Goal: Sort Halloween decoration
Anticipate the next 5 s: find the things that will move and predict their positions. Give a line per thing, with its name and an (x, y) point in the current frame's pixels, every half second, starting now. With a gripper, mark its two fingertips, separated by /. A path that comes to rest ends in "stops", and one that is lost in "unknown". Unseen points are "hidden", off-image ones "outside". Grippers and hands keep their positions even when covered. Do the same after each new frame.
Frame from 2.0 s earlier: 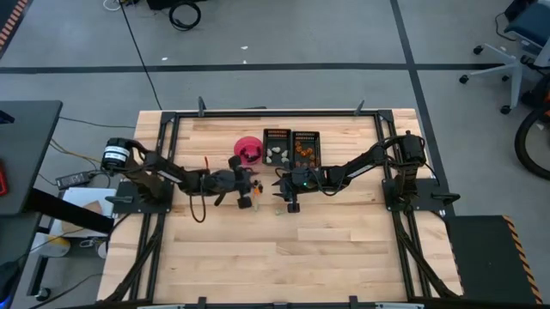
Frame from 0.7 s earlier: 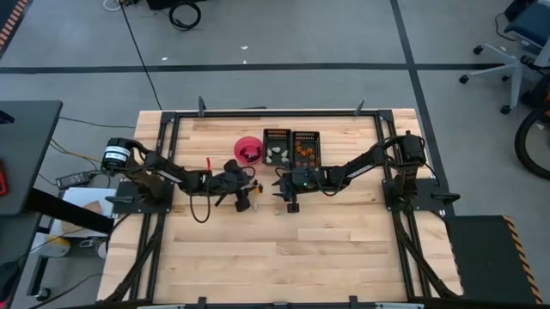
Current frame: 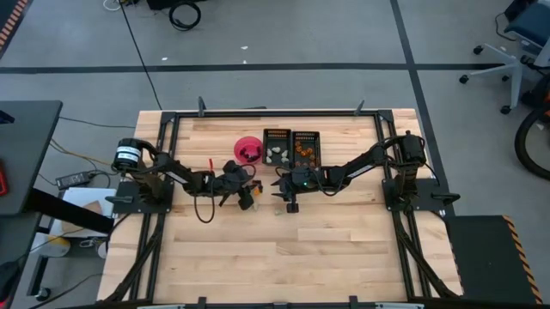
black spider decoration: (255, 183) (255, 183) (258, 182) (260, 178) (256, 161) (252, 155) stops
robot's left gripper: (253, 178)/(256, 185) (254, 181)/(255, 184) (256, 184)/(256, 184) (257, 181)/(257, 181) (252, 163)/(252, 163) (246, 151)/(249, 154) (257, 169)/(259, 174) (257, 188)/(257, 193) stops

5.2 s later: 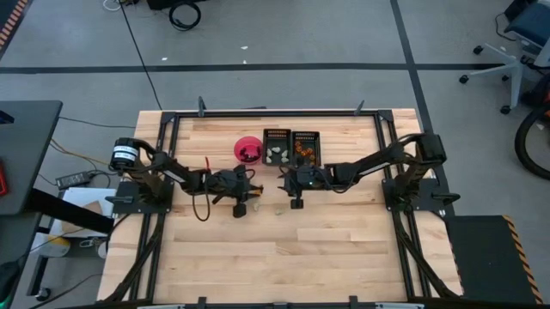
orange pumpkin decoration: (259, 192) (273, 183) (288, 167) (294, 164) (300, 161) stops
robot's left gripper: (259, 191)/(260, 194) (275, 182)/(275, 185) (288, 165)/(288, 168) (303, 157)/(303, 160) (302, 154)/(304, 161) (289, 167)/(289, 174) (263, 189)/(262, 195) (264, 186)/(264, 195) (264, 186)/(264, 195) (264, 188)/(264, 189) (264, 181)/(264, 181)
robot's right gripper: (278, 187)/(279, 178) (291, 167)/(294, 159) (309, 152)/(314, 145) (314, 151)/(319, 144) (313, 152)/(319, 144) (308, 157)/(313, 149) (294, 171)/(297, 162) (291, 175)/(293, 167) stops

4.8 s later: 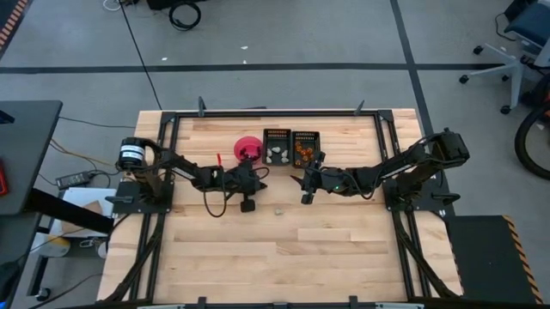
black spider decoration: (263, 186) (260, 175) (256, 163) (253, 152) stops
robot's left gripper: (263, 187)/(263, 188) (258, 159)/(258, 159) (248, 149)/(248, 150) (248, 148)/(248, 149) (249, 146)/(253, 153) (258, 167)/(259, 175) (260, 200)/(257, 208) (260, 204)/(257, 212) (257, 206)/(255, 210) (258, 206)/(257, 208) (260, 202)/(260, 203)

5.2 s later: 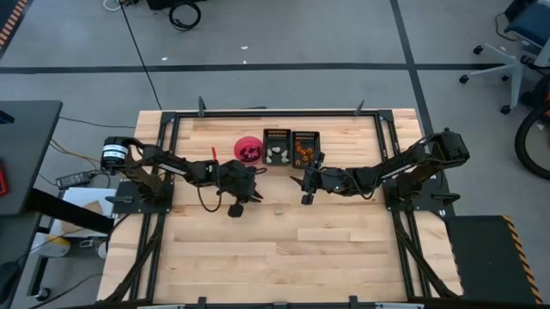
white ghost decoration: (253, 204) (253, 204) (253, 204) (255, 201) (257, 197) (270, 171) (276, 156) hidden hidden hidden hidden
robot's left gripper: (261, 200)/(260, 201) (255, 199)/(253, 207) (254, 201)/(251, 208) (254, 202)/(252, 208) (256, 201)/(255, 203) (270, 168)/(270, 170) (273, 155)/(274, 157) (277, 160)/(277, 162) (276, 159)/(276, 161) (275, 153)/(277, 159) (281, 159)/(282, 166)

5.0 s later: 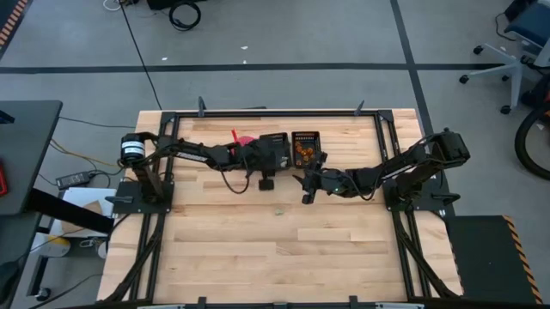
white ghost decoration: (278, 211) (278, 211) (278, 211) (279, 211) (278, 204) (278, 185) (279, 165) (277, 158) stops
robot's left gripper: (281, 159)/(282, 166) (279, 195)/(277, 202) (283, 206)/(279, 217) (281, 209)/(279, 214) (279, 206)/(278, 209) (281, 179)/(280, 182) (279, 162)/(279, 165) (276, 156)/(277, 162) (276, 156)/(277, 164) (258, 156)/(260, 164) (237, 146)/(240, 154)
robot's right gripper: (292, 175)/(295, 166) (298, 168)/(301, 160) (295, 171)/(299, 162) (295, 172)/(298, 163) (295, 172)/(298, 163) (295, 172)/(298, 163) (295, 172)/(298, 164) (294, 172)/(298, 163) (293, 174)/(296, 165) (306, 160)/(310, 152) (322, 144)/(327, 137)

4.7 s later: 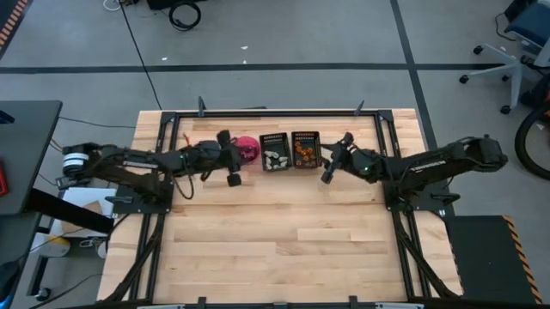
robot's left gripper: (250, 151)/(252, 159) (232, 145)/(235, 153) (230, 142)/(233, 149) (225, 140)/(229, 147) (217, 141)/(221, 148) (208, 141)/(213, 147) (210, 144)/(214, 151) (209, 142)/(213, 149) stops
robot's right gripper: (313, 153)/(318, 145) (327, 141)/(332, 134) (333, 134)/(338, 127) (342, 130)/(348, 123) (353, 132)/(359, 125) (350, 141)/(355, 135) (347, 147)/(351, 141) (349, 143)/(355, 136) stops

